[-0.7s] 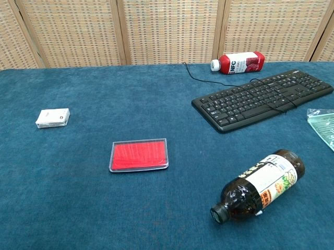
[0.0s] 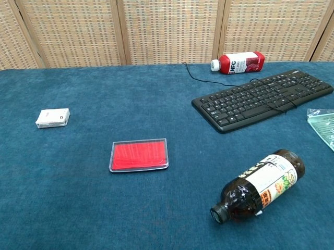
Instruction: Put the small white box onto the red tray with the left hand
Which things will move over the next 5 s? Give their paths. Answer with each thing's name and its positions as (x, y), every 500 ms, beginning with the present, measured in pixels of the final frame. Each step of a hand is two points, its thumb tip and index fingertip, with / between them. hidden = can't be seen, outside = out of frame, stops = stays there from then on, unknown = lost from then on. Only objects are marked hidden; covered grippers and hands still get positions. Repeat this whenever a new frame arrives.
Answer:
small white box: (53, 118) (53, 118) (53, 118) (53, 118) (52, 120) (58, 117) (84, 115) (118, 131) (137, 149) (136, 149) (139, 148)
left robot hand: outside outside (0, 92)/(13, 66) (28, 111)/(41, 89) (42, 122)/(52, 105) (54, 122)/(61, 109) (79, 122)/(87, 106) (113, 138)/(122, 121) (133, 156)/(140, 140) (132, 157)/(139, 140) (131, 159)/(147, 131)

